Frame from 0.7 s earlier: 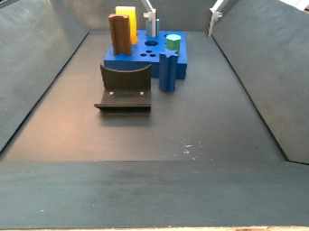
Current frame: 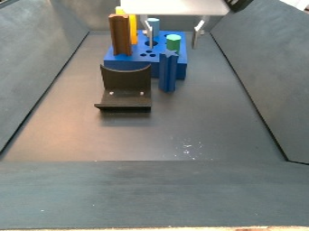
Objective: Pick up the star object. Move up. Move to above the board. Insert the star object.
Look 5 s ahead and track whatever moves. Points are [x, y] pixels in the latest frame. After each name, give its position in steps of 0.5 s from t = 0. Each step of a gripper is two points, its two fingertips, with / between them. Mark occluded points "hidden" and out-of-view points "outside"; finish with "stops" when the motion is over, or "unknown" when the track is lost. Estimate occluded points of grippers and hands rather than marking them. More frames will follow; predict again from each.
dark blue star peg: [168, 71] [170, 71] [171, 72] [172, 70] [173, 63] [173, 56] hidden hidden hidden hidden hidden
gripper: [154, 48]/[190, 48] [155, 66]/[187, 65] [163, 71]/[178, 71] [163, 70]/[178, 70] [163, 69]/[178, 69] [164, 52]/[180, 52] [170, 28]/[187, 28] outside outside outside outside

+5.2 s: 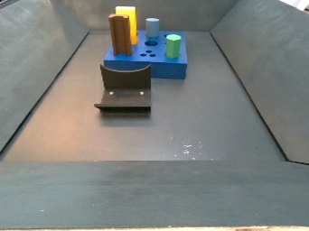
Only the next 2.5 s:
dark blue star peg: hidden hidden [169, 14] [170, 17] [172, 22] [173, 28]
gripper: outside outside [163, 6]/[176, 7] [166, 23]/[178, 25] [167, 27]/[179, 28] [167, 27]/[179, 29]

